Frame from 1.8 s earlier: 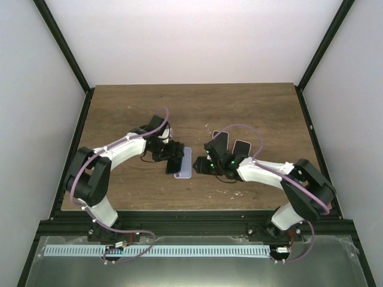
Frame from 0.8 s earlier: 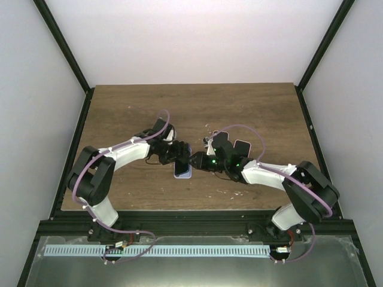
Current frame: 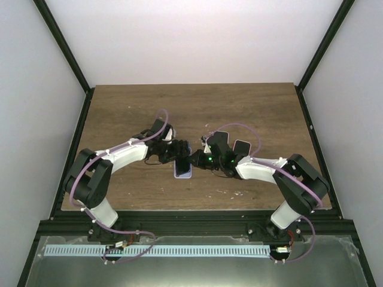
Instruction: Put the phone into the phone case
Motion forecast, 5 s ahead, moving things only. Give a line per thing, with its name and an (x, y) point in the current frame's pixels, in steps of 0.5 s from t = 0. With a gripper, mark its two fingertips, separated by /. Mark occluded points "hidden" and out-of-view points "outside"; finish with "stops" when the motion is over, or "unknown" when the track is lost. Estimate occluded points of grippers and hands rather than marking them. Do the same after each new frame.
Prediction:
black phone: (183, 160) (184, 160) (184, 160) (181, 160) (180, 160) (180, 161) (180, 162) (179, 162) (178, 162) (175, 164) (174, 165)
lavender phone case: (183, 163) (183, 163) (182, 163) (180, 162) (180, 162) (181, 163) (181, 163) (179, 163) (178, 163) (175, 165) (174, 166)
robot's left gripper: (176, 158)/(189, 152) (173, 154)/(189, 148) (165, 156)/(177, 151) (166, 159)/(178, 154) (171, 156)/(181, 152) (172, 156)/(182, 152) (171, 160)/(179, 156) (170, 159)/(177, 156) (169, 162)/(175, 159) (168, 165)/(173, 162) (168, 167)/(171, 165)
robot's right gripper: (188, 160)/(188, 160) (189, 161)/(189, 161) (189, 162)/(190, 162) (185, 162)/(186, 162) (186, 163)/(186, 163) (187, 164)/(187, 164) (188, 166)/(193, 167) (186, 162)/(192, 164) (180, 160)/(186, 163) (177, 159)/(182, 164) (177, 160)/(182, 166)

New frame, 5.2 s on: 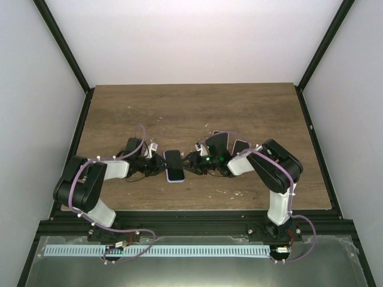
black phone: (174, 166) (176, 166) (178, 158) (183, 146) (190, 147) (190, 149) (190, 150) (191, 152) (190, 155) (189, 163) (187, 166)
lavender phone case: (174, 166) (176, 166) (178, 159) (183, 146) (190, 147) (190, 150) (190, 151) (191, 152) (190, 156) (189, 163) (187, 166)
robot's left gripper: (169, 167)/(171, 165) (173, 168)/(174, 166) (173, 165)/(174, 164) (178, 148)/(179, 147) (185, 150)/(185, 149) (185, 149)/(185, 147) (185, 150)/(186, 150) (186, 150)/(186, 149) (186, 150)/(186, 150) (184, 158)/(184, 158) (183, 161)/(183, 161)
robot's right gripper: (179, 163)/(184, 167) (183, 168)/(185, 169) (187, 160)/(194, 163) (192, 160)/(196, 161) (196, 164)/(196, 165) (195, 166)/(196, 167) (194, 167)/(195, 168) (198, 168)/(198, 168) (198, 168)/(198, 167) (197, 155)/(198, 154) (196, 153)/(197, 153)

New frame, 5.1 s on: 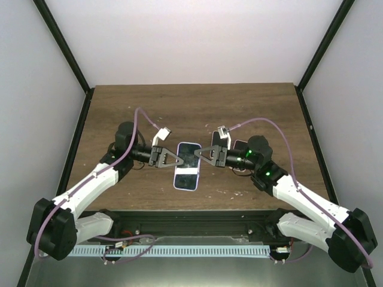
black phone: (187, 166) (187, 166) (188, 161) (189, 158) (189, 160) (187, 162) (185, 164) (184, 166) (184, 166) (184, 157) (183, 146)
lavender phone case: (187, 167) (187, 166) (188, 161) (189, 158) (189, 160) (187, 162) (185, 165) (184, 166) (184, 166) (184, 158) (183, 147)
robot's left gripper: (183, 162)/(183, 162) (182, 162)/(182, 162) (184, 157)/(184, 157) (184, 153)/(184, 153) (179, 146)/(180, 146) (176, 141)/(177, 141) (176, 144)/(178, 145) (177, 147)/(177, 147) (174, 146)/(177, 146) (157, 143)/(171, 146) (150, 150)/(165, 155)
robot's right gripper: (195, 152)/(196, 152) (192, 148)/(193, 148) (192, 159)/(195, 160) (192, 168)/(192, 168) (192, 170)/(192, 170) (190, 173)/(191, 173) (189, 174)/(189, 174) (188, 177)/(188, 177) (187, 176)/(187, 176) (188, 170)/(189, 170) (185, 153)/(186, 153)

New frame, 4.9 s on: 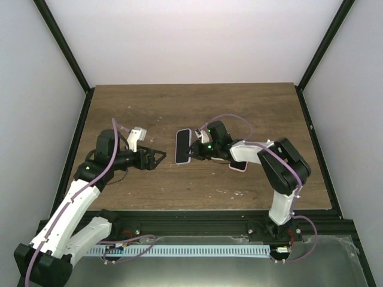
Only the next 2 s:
robot's left gripper: (150, 150)/(165, 154) (150, 150)/(166, 155) (150, 151)/(165, 155) (143, 143)/(160, 145) (138, 139)/(155, 141)
robot's right gripper: (185, 153)/(186, 154) (186, 153)/(189, 154) (188, 146)/(197, 150) (197, 139)/(212, 142) (212, 141)/(229, 143)

